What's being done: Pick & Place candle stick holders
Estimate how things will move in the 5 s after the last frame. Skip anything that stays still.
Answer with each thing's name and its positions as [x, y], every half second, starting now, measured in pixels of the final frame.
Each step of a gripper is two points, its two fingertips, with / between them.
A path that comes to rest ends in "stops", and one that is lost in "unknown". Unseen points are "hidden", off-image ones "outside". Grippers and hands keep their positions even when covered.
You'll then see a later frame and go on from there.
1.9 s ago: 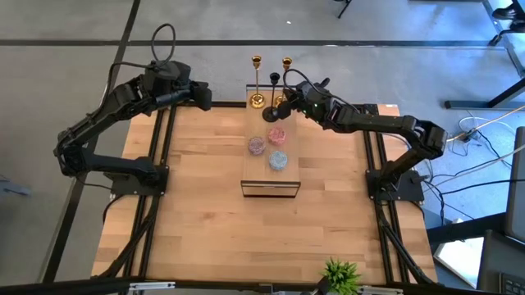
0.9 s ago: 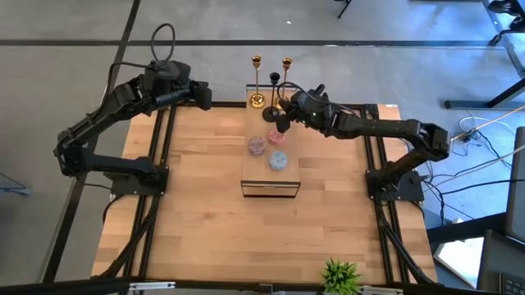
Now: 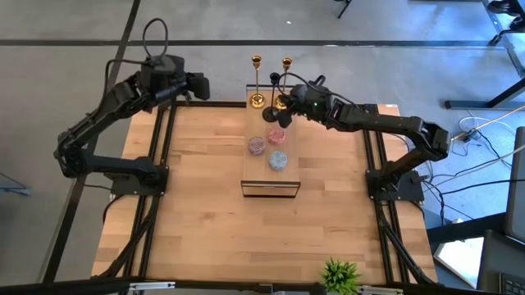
robot's left gripper: [203, 74]/[203, 74] [202, 71]/[202, 71] [200, 69]/[200, 69] [199, 68]/[200, 68] [199, 68]/[200, 68] [199, 68]/[200, 68] [199, 68]/[200, 68] [201, 70]/[201, 70] [200, 74]/[200, 74] [218, 84]/[218, 84] [247, 101]/[247, 101]
robot's right gripper: [279, 96]/[279, 96] [277, 95]/[277, 95] [279, 91]/[279, 91] [281, 89]/[281, 89] [282, 90]/[282, 90] [283, 91]/[283, 91] [283, 91]/[283, 91] [282, 96]/[282, 96] [290, 116]/[290, 116] [302, 145]/[302, 145] [330, 161]/[330, 161]

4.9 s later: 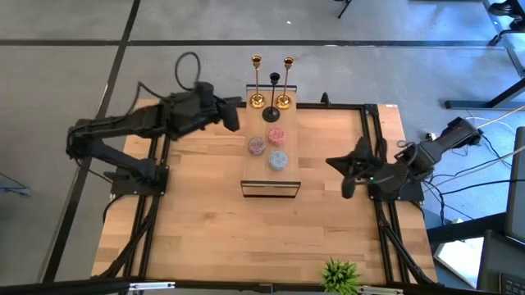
robot's left gripper: [240, 97]/[240, 97] [264, 111]/[264, 111] [266, 106]/[266, 106] [266, 107]/[266, 107] [270, 112]/[270, 112] [273, 116]/[273, 116] [270, 116]/[270, 116] [254, 122]/[254, 122] [238, 139]/[238, 139] [227, 147]/[227, 147] [222, 157]/[222, 157]
robot's right gripper: [325, 159]/[325, 159] [344, 165]/[344, 165] [344, 172]/[344, 172] [330, 176]/[330, 176] [329, 166]/[329, 166] [329, 159]/[329, 159] stops

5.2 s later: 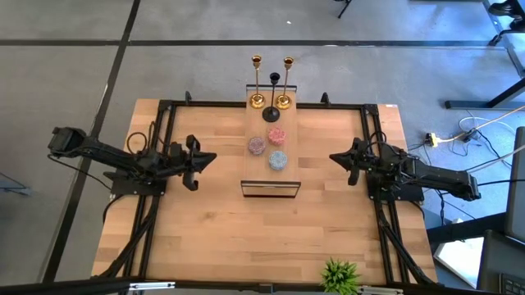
robot's left gripper: [217, 155]/[217, 155] [212, 160]/[212, 160] [207, 162]/[207, 162] [208, 168]/[208, 169] stops

